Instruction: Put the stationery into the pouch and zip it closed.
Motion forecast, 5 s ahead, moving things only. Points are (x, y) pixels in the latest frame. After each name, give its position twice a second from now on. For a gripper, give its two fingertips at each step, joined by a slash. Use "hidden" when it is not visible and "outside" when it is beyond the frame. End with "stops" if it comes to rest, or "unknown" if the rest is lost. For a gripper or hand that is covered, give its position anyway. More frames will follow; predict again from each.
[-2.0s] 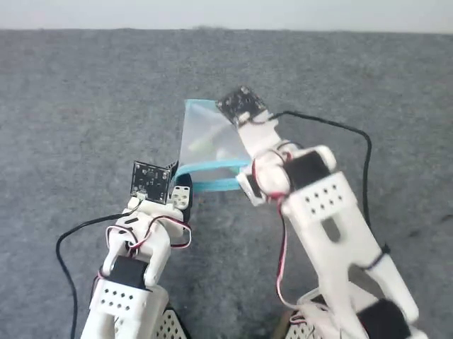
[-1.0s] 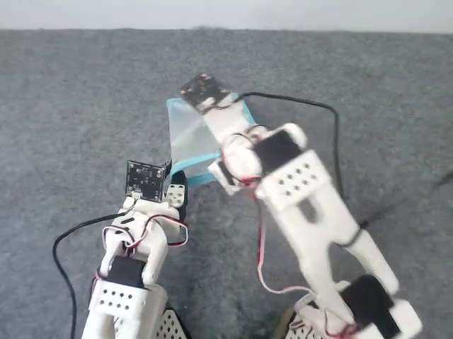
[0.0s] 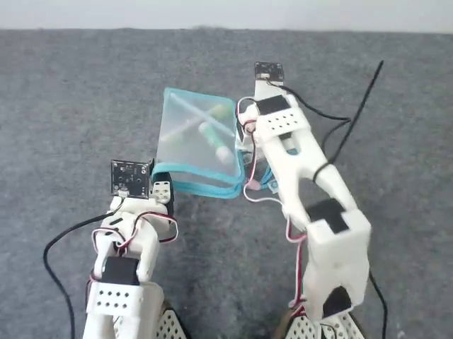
pink eraser: hidden hidden hidden (261, 157) (261, 157) (261, 157) (259, 158) (258, 159) (276, 161) (305, 165) (334, 169)
light blue pen: (202, 115) (199, 114) (196, 112) (195, 112) (195, 112) (195, 112) (194, 112) (194, 112) (195, 112) (197, 112) (199, 113)
left gripper: (154, 161)/(161, 172) (154, 161)/(161, 172) (154, 161)/(161, 172) (154, 161)/(161, 171) (154, 161)/(161, 170) (154, 161)/(161, 170) (154, 161)/(161, 171) (154, 161)/(161, 171) (157, 162)/(164, 172) (161, 163)/(168, 173) (166, 165)/(173, 174)
right gripper: (247, 147)/(273, 143) (246, 147)/(267, 143) (245, 146)/(262, 144) (280, 143)/(296, 142) (303, 147)/(322, 145) (270, 154)/(292, 150) (251, 158)/(272, 154) (249, 160)/(267, 157) (267, 163)/(283, 161) (296, 167)/(312, 166) (326, 172)/(340, 172)

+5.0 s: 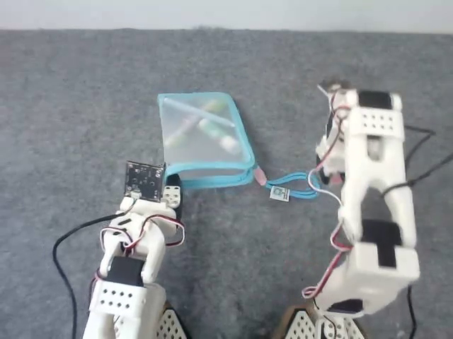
blue mesh zipper pouch: (205, 140) (230, 147) (235, 148) stops
pink eraser: (334, 169) (335, 193) (335, 198) (335, 198) (335, 198) (335, 198) (335, 198) (335, 198) hidden (343, 195) (306, 195)
light blue pen: (199, 113) (227, 119) (233, 120) stops
green-capped highlighter: (195, 122) (222, 129) (227, 130) stops
green and white glue stick: (219, 136) (244, 145) (249, 147) stops
left gripper: (166, 165)/(173, 174) (185, 168)/(192, 178) (190, 168)/(196, 179) stops
right gripper: (326, 172)/(340, 172) (330, 198)/(345, 194) (334, 206)/(354, 199) (336, 210)/(358, 202) (337, 212)/(360, 205) (342, 208)/(364, 202) (338, 207)/(359, 199) (330, 205)/(352, 197) (329, 203)/(347, 196) (332, 199)/(348, 196) (300, 200)/(314, 194)

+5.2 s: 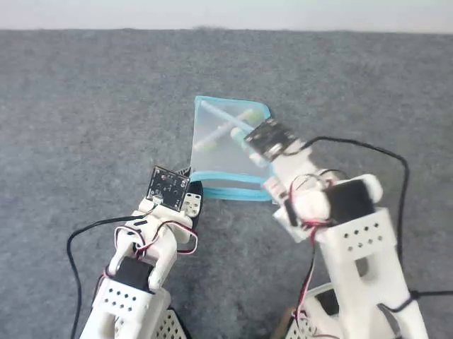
blue mesh zipper pouch: (235, 148) (234, 148) (232, 148) (231, 146) (229, 144) (228, 143) (229, 143) (222, 139) (210, 135) (202, 134) (202, 134)
pink eraser: (281, 195) hidden hidden hidden hidden (226, 145) (226, 145) (221, 143) (211, 138) (207, 137) (207, 137)
light blue pen: (233, 120) (233, 120) (231, 119) (227, 117) (223, 114) (221, 113) (222, 114) (214, 112) (198, 109) (191, 107) (191, 107)
green-capped highlighter: (227, 130) (227, 130) (226, 129) (222, 127) (219, 125) (217, 124) (218, 124) (209, 122) (194, 120) (188, 118) (188, 118)
green and white glue stick: (249, 147) hidden hidden hidden hidden (242, 138) (243, 138) (236, 134) (224, 129) (217, 130) (217, 130)
right gripper: (277, 202)/(290, 194) (248, 187)/(259, 180) (232, 173)/(245, 166) (238, 162)/(253, 153) (244, 150)/(261, 140) (254, 154)/(272, 144) (269, 182)/(288, 171) (268, 182)/(288, 172) (263, 174)/(281, 166) (260, 172)/(273, 166) (260, 170)/(268, 166)

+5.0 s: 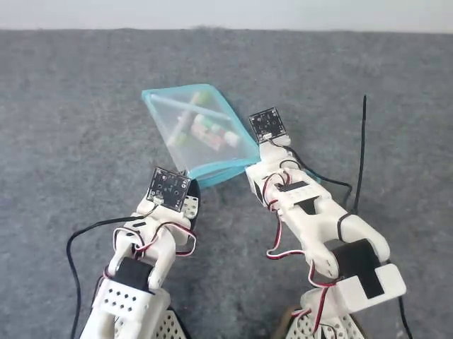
blue mesh zipper pouch: (202, 134) (197, 134) (206, 135) (222, 138) (235, 144) (251, 160) (246, 162) (209, 149) (198, 146) (202, 145) (202, 145)
pink eraser: (207, 137) (203, 137) (211, 137) (224, 139) (239, 145) hidden (248, 165) (215, 151) (205, 147) stops
light blue pen: (191, 107) (185, 108) (193, 109) (212, 110) (234, 115) (267, 136) (267, 138) (224, 123) (209, 120) stops
green-capped highlighter: (188, 118) (182, 119) (191, 120) (207, 121) (226, 127) (254, 142) (255, 144) (215, 131) (199, 127) (202, 125) (202, 125)
green and white glue stick: (217, 130) (212, 129) (220, 130) (234, 132) (250, 142) (267, 160) (260, 164) (226, 146) (216, 144) (220, 143) (220, 143)
left gripper: (186, 171)/(194, 179) (186, 171)/(194, 179) (188, 172)/(196, 180) (190, 173)/(197, 181) (190, 172)/(197, 180) (193, 175)/(199, 184) (179, 172)/(185, 179) (146, 164)/(153, 170) (144, 161)/(151, 169) (151, 161)/(159, 169) (151, 161)/(159, 169)
right gripper: (260, 170)/(268, 166) (257, 166)/(265, 162) (265, 166)/(273, 162) (278, 168)/(285, 165) (271, 189)/(278, 184) (253, 213)/(260, 207) (249, 221)/(256, 215) (263, 189)/(270, 182) (261, 189)/(277, 174) (252, 199)/(280, 171) (247, 201)/(277, 173)

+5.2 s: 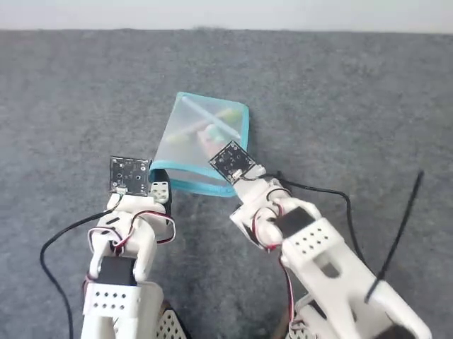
blue mesh zipper pouch: (202, 145) (204, 145) (211, 143) (223, 150) (231, 159) (232, 162) (227, 157) stops
pink eraser: (208, 146) (210, 145) (215, 144) hidden hidden (236, 173) (231, 164) (231, 162) stops
light blue pen: (212, 118) (212, 117) (214, 115) (236, 124) (250, 135) (249, 139) (242, 133) (239, 131) stops
green-capped highlighter: (202, 125) (203, 125) (206, 125) (230, 132) (243, 140) (240, 145) (233, 140) (230, 139) stops
green and white glue stick: (220, 143) (222, 142) (227, 140) (236, 148) (243, 164) (247, 175) (243, 164) stops
left gripper: (151, 161)/(159, 169) (155, 162)/(162, 169) (163, 164)/(169, 171) (166, 165)/(173, 173) (168, 167)/(175, 175) stops
right gripper: (245, 201)/(276, 173) (246, 195)/(264, 180) (250, 188)/(259, 181) (227, 198)/(234, 192) (203, 221)/(208, 214) (198, 235)/(204, 224) (225, 221)/(239, 198) (246, 222)/(268, 191) (238, 225)/(260, 195) (251, 214)/(276, 186) (232, 224)/(256, 191)

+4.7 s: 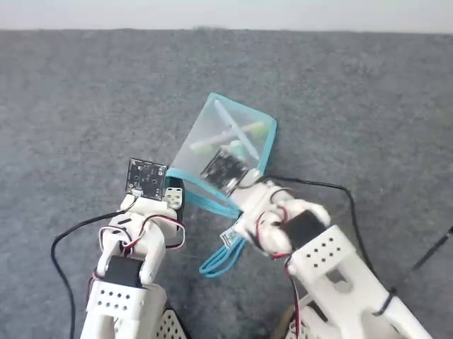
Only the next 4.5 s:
blue mesh zipper pouch: (224, 155) (224, 155) (224, 155) (218, 152) (215, 149) (217, 147) (217, 144) (214, 140) (212, 143) (209, 145)
pink eraser: (229, 161) (229, 161) (229, 161) (223, 158) (220, 154) (222, 150) (223, 149) (218, 147) (217, 149) (213, 150)
light blue pen: (236, 129) (236, 129) (236, 129) (229, 125) (223, 123) (222, 120) (223, 119) (217, 114) (212, 117) (209, 118)
green-capped highlighter: (228, 138) (228, 138) (228, 138) (221, 132) (216, 131) (215, 129) (216, 128) (210, 125) (207, 127) (203, 128)
green and white glue stick: (241, 162) (241, 162) (241, 162) (234, 157) (232, 153) (234, 147) (235, 147) (231, 146) (228, 146) (225, 146)
right gripper: (239, 220)/(263, 189) (239, 222)/(264, 188) (256, 217)/(282, 180) (239, 215)/(263, 179) (236, 215)/(259, 178) (238, 209)/(261, 169) (231, 211)/(248, 172) (228, 215)/(242, 176) (231, 212)/(249, 168) (237, 204)/(252, 167)

